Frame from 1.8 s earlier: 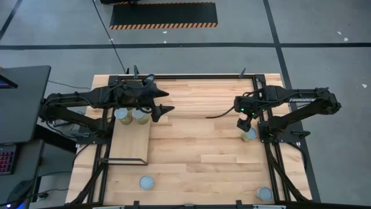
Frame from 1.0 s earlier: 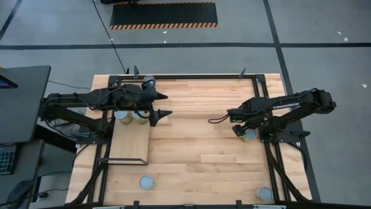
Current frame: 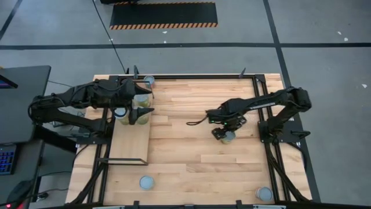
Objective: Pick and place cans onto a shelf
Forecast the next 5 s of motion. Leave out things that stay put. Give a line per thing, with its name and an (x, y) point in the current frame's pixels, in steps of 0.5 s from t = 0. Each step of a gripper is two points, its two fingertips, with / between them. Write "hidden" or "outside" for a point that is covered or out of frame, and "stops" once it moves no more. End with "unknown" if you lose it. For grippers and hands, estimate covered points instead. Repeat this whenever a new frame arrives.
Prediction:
yellow-green can: (228, 137) (208, 135) (192, 134) (191, 136) (189, 137) (184, 138) (181, 139) (181, 139) (181, 139) (181, 138) hidden
robot's left gripper: (152, 92)/(155, 108) (141, 89)/(144, 104) (128, 86)/(132, 100) (138, 90)/(142, 105) (147, 100)/(152, 113) (151, 108)/(156, 121) (168, 121)/(171, 134) (181, 132)/(184, 145) (181, 131)/(184, 144) (180, 130)/(184, 141) (180, 128)/(185, 142)
robot's right gripper: (224, 138)/(233, 133) (193, 132)/(198, 124) (189, 140)/(190, 129) (193, 138)/(193, 124) (201, 134)/(201, 123) (192, 136)/(192, 132) (218, 120)/(220, 115) (226, 113)/(228, 107) (226, 121)/(228, 116) stops

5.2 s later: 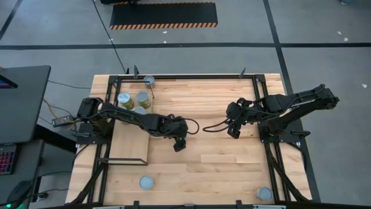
yellow-green can: hidden hidden (188, 139) hidden hidden hidden hidden hidden (120, 132) (124, 134) (132, 136)
robot's left gripper: (180, 127)/(185, 141) (179, 130)/(184, 143) (185, 133)/(186, 144) (183, 137)/(177, 149) (149, 130)/(148, 142) (127, 126)/(128, 138) (125, 127)/(126, 137) (125, 122)/(127, 133) (122, 125)/(124, 135) (126, 128)/(128, 139) (134, 133)/(137, 144)

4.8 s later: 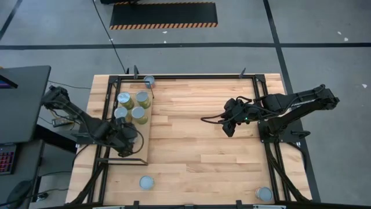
robot's left gripper: (132, 132)/(134, 143) (135, 133)/(139, 143) (135, 130)/(140, 143) (136, 132)/(138, 144) (139, 130)/(141, 141) (139, 126)/(141, 137) (138, 126)/(141, 137) (138, 126)/(140, 137) (138, 125)/(141, 136) stops

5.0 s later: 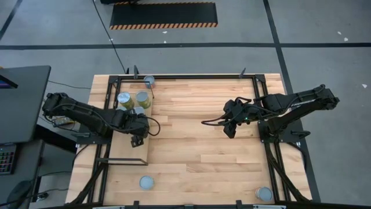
robot's left gripper: (138, 123)/(142, 134) (139, 125)/(141, 137) (139, 125)/(141, 136) (139, 126)/(141, 136) (139, 123)/(142, 136) (137, 121)/(140, 135) (139, 120)/(142, 134) (148, 126)/(151, 141) (150, 157)/(158, 169) (136, 186)/(150, 191) (120, 202)/(135, 208)
robot's right gripper: (218, 124)/(221, 119) (218, 124)/(221, 119) (218, 124)/(221, 119) (218, 124)/(221, 119) (219, 124)/(221, 120) (218, 124)/(220, 120) (218, 124)/(220, 119) (219, 125)/(220, 120) (219, 128)/(220, 123) (219, 127)/(220, 121) (222, 137)/(223, 132)

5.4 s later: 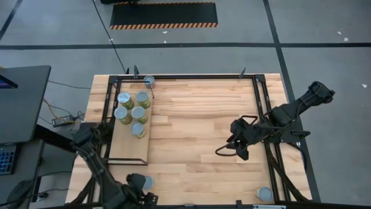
pale-labelled can: (147, 183) (147, 183) (147, 183) (147, 183) (147, 183) (148, 181) (149, 180) (150, 179) hidden hidden (167, 183)
robot's left gripper: (134, 193)/(149, 198) (136, 182)/(151, 186) (136, 183)/(151, 187) (138, 185)/(150, 188) (135, 184)/(151, 187) (138, 181)/(154, 184) (138, 180)/(154, 182) (142, 175)/(157, 178) (143, 179)/(157, 182) (144, 179)/(156, 183) (159, 176)/(168, 186)

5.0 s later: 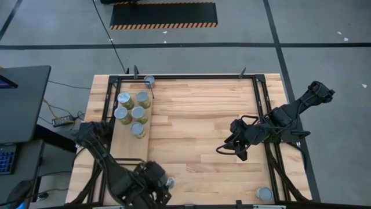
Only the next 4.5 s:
pale-labelled can: (167, 183) (150, 156) (131, 136) (118, 131) hidden (120, 126) (121, 129) stops
robot's left gripper: (159, 176)/(168, 186) (151, 142)/(162, 150) (119, 138)/(129, 143) (106, 137)/(117, 141) (109, 130)/(120, 134) (111, 125)/(121, 129) (114, 126)/(125, 129) (116, 127)/(127, 129) (115, 129)/(126, 131) (113, 128)/(125, 131)
robot's right gripper: (225, 148)/(225, 143) (224, 148)/(225, 143) (224, 148)/(224, 142) (222, 144)/(223, 139) (219, 139)/(220, 134) stops

